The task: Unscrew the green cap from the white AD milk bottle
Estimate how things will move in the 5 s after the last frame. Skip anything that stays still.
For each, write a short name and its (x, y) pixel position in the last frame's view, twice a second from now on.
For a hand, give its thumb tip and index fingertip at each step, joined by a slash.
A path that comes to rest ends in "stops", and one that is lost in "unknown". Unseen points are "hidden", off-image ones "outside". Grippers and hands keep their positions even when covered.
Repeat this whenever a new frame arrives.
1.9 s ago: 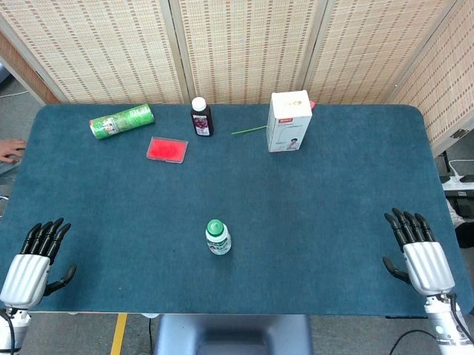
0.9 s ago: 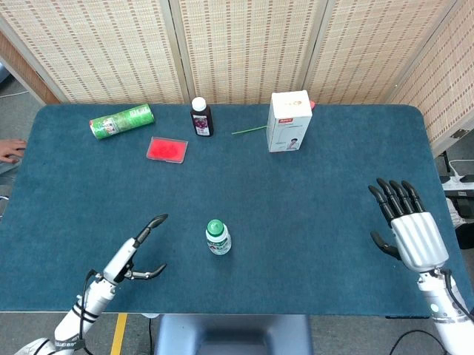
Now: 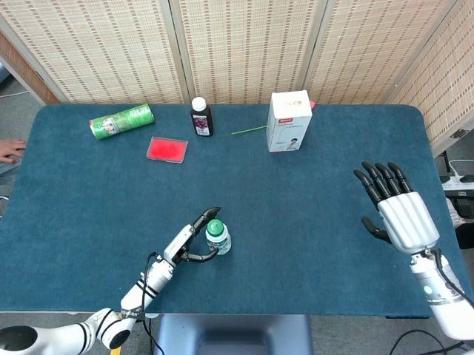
green bottle cap: (215, 227) (215, 227) (218, 229) (219, 231) (222, 232) (226, 230) (225, 229) (225, 230) (224, 234) (224, 235) (219, 232)
left robot hand: (218, 249)/(221, 208) (223, 247)/(226, 206) (230, 248)/(234, 207) (233, 248)/(238, 226) (237, 246)/(241, 237) (240, 244)/(242, 236) (239, 244)/(242, 236) (240, 245)/(242, 237) (241, 247)/(243, 239) (240, 248)/(241, 239) (238, 244)/(239, 237)
right robot hand: (362, 217)/(354, 170) (364, 214)/(356, 168) (364, 214)/(358, 168) (343, 220)/(328, 178) (313, 233)/(291, 197) (283, 246)/(258, 219) (270, 247)/(245, 220) (258, 248)/(235, 221) (249, 251)/(226, 224) (243, 255)/(215, 230) (248, 240)/(221, 214)

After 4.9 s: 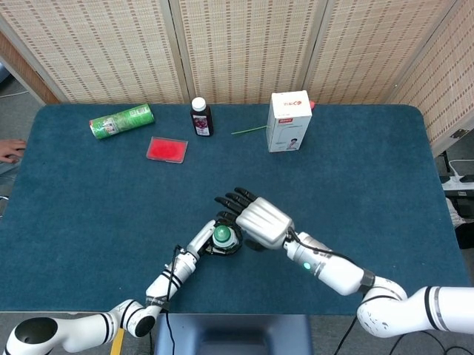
green bottle cap: (221, 234) (210, 226) (218, 224) (222, 224) stops
left robot hand: (240, 246)/(241, 237) (233, 240)/(233, 233) (236, 240)/(236, 234) stops
right robot hand: (245, 241)/(217, 215) (261, 237)/(236, 210) (253, 241)/(229, 213) (249, 240)/(227, 213) (250, 237)/(226, 209) (251, 236)/(226, 207) (249, 242)/(222, 214) (244, 242)/(216, 215) (250, 237)/(225, 210) (246, 241)/(222, 214) (239, 237)/(217, 213)

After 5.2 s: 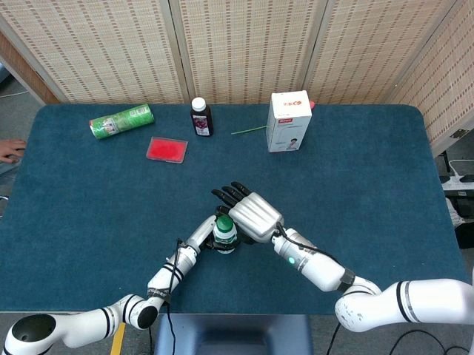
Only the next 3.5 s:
green bottle cap: (224, 223) (226, 224) (228, 220) (257, 207) (281, 214) (287, 231) stops
left robot hand: (239, 240)/(238, 232) (240, 240)/(238, 232) (238, 241)/(237, 232) (236, 240)/(236, 227) (235, 239)/(237, 214) (232, 239)/(230, 203) (233, 243)/(232, 200) (211, 248)/(212, 201)
right robot hand: (236, 234)/(216, 211) (234, 231)/(216, 210) (234, 227)/(219, 208) (262, 215)/(251, 199) (286, 215)/(273, 194) (291, 215)/(271, 179) (294, 215)/(273, 175) (306, 215)/(285, 174)

